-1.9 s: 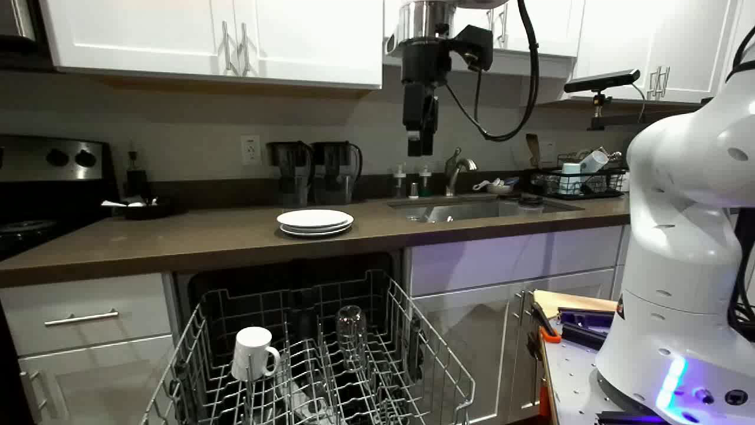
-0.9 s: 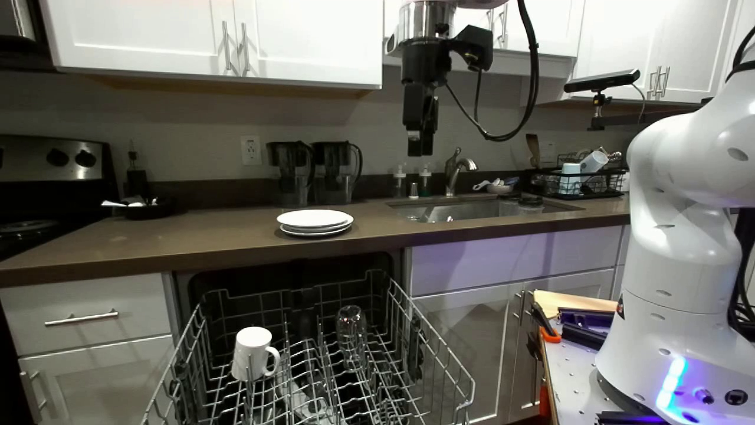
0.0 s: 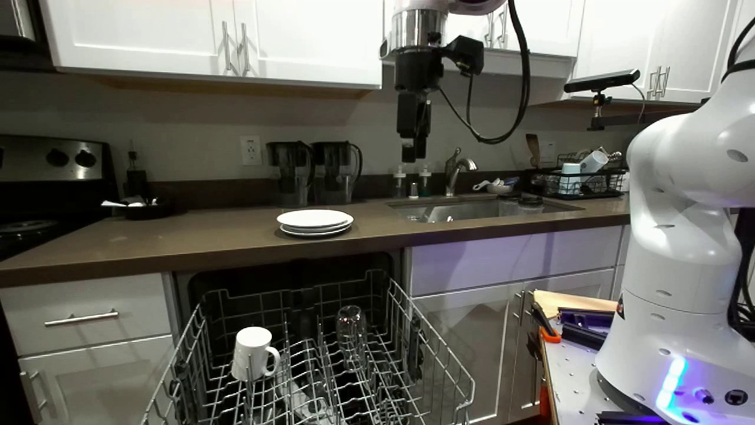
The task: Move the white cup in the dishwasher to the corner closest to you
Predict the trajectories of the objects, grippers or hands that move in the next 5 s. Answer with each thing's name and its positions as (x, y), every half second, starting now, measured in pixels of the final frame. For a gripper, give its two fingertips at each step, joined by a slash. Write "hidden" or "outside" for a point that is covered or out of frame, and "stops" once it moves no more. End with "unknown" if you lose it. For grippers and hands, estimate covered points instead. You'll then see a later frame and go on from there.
gripper: (420, 159)/(409, 163) (378, 178)/(365, 187) (327, 201)/(307, 210) (290, 238)/(268, 250) (283, 271)/(262, 288) (289, 293)/(268, 312) (277, 321)/(255, 342) (271, 328)/(250, 345) (268, 339)/(249, 354) (269, 343)/(251, 357) (279, 346)/(262, 360)

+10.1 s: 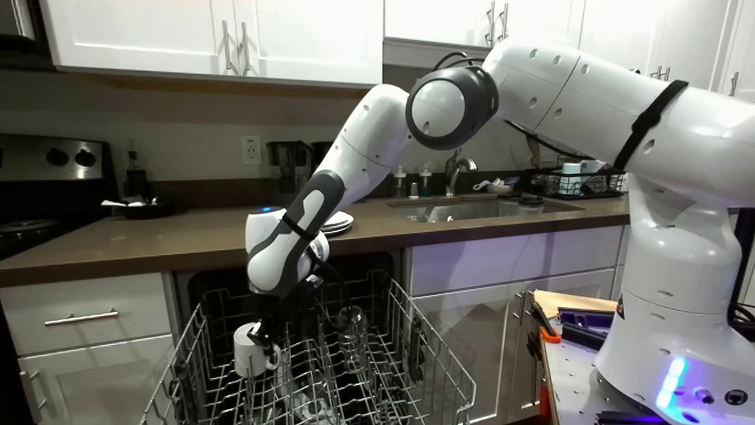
white mug: (254, 351) (246, 331) (247, 326) (265, 327) (283, 328) (304, 339) (327, 359) (341, 365) (347, 366) (352, 367) (364, 375)
gripper: (274, 350)/(270, 354) (265, 327)/(261, 331) (266, 323)/(261, 327) (279, 318)/(274, 322) (301, 316)/(297, 320) (332, 332)/(330, 337) (355, 358)/(352, 364) (365, 370)/(362, 376) (375, 362)/(372, 368) (377, 364)/(374, 370) (391, 369)/(388, 374)

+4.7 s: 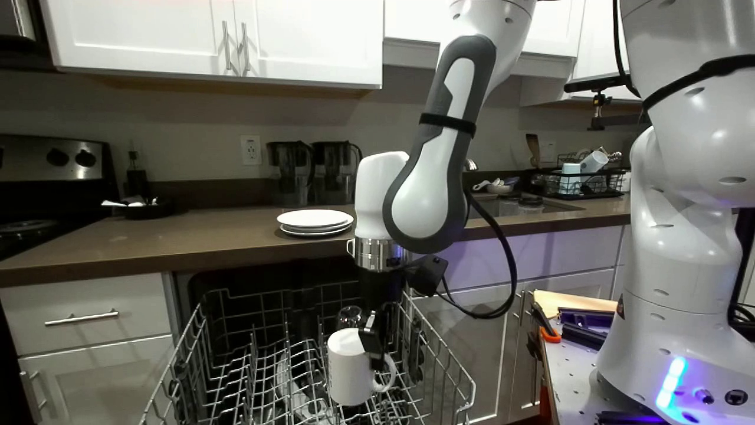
white mug: (354, 367) (372, 382) (390, 397) (399, 409) (404, 418) (400, 422) (395, 424) stops
gripper: (381, 364)/(378, 369) (401, 377)/(398, 383) (418, 392)/(415, 398) (426, 405)/(423, 412) (432, 417)/(428, 423) (428, 424)/outside outside (433, 410)/outside (438, 392)/(424, 419) (422, 366)/(408, 386) (413, 348)/(399, 368)

